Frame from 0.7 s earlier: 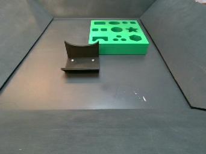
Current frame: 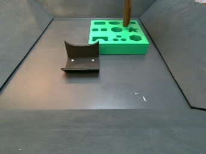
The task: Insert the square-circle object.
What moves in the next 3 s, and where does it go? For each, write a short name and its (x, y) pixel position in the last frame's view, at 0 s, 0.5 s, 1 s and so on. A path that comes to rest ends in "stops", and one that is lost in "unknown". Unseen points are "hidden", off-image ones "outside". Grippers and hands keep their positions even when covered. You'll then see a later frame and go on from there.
brown square-circle peg: (127, 9) (132, 9) (131, 9) (130, 9) (130, 10) (130, 11) (130, 12)

